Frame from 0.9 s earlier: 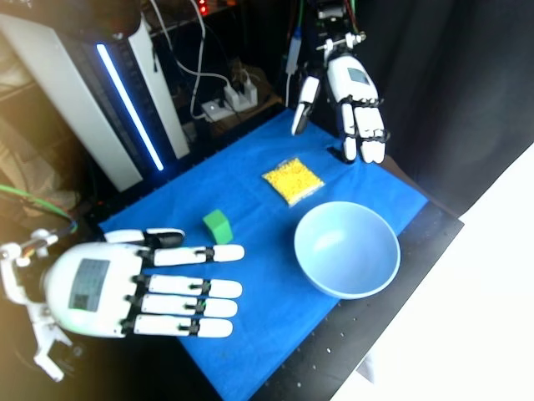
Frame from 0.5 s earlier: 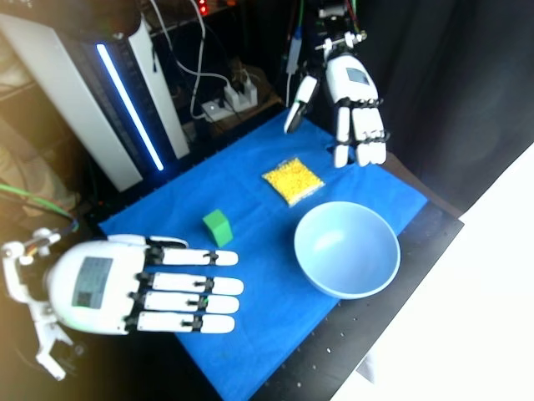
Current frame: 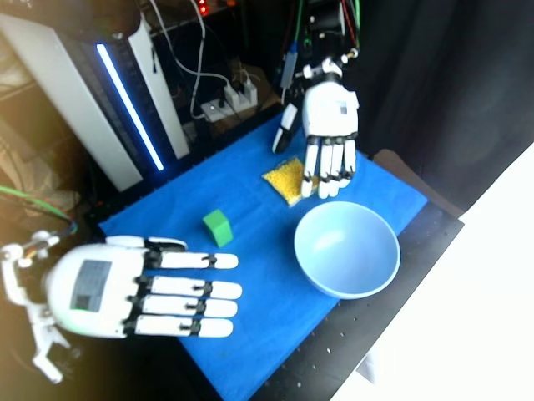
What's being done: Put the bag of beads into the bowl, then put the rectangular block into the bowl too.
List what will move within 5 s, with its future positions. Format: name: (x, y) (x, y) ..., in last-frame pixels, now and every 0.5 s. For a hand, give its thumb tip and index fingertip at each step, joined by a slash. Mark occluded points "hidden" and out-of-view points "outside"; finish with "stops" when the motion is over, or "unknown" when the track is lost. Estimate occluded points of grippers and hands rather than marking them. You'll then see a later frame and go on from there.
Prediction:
bag of yellow beads: (293, 181) (300, 170) (320, 162) (343, 199) (341, 255) stops
green rectangular block: (218, 228) (218, 228) (218, 228) (218, 228) (218, 228) hidden (218, 228) hidden hidden hidden (258, 231)
left robot hand: (185, 247)/(237, 261) (187, 249)/(237, 262) (189, 252)/(239, 263) (193, 256)/(242, 265) (194, 241)/(248, 244) (190, 208)/(245, 193) (194, 205)/(254, 200) (202, 216)/(253, 218) (209, 226)/(249, 232) (215, 224)/(246, 230) (239, 212)/(277, 213)
right robot hand: (276, 151)/(305, 195) (292, 151)/(314, 179) (316, 148)/(340, 166) (331, 170)/(382, 204) (318, 188)/(389, 235) (297, 141)/(341, 168) (274, 127)/(318, 150) (270, 128)/(315, 149) (271, 130)/(315, 150) (270, 131)/(314, 154) (268, 132)/(311, 156)

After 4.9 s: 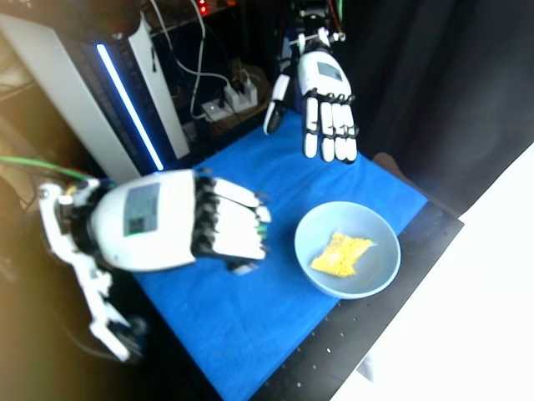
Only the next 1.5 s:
green rectangular block: (251, 227) (284, 246) (317, 265) (337, 277)
left robot hand: (232, 216)/(267, 220) (268, 199)/(316, 185) (304, 181)/(366, 150) (325, 171)/(395, 129)
right robot hand: (268, 133)/(310, 157) (271, 131)/(316, 152) (274, 128)/(322, 147) (275, 127)/(325, 144)

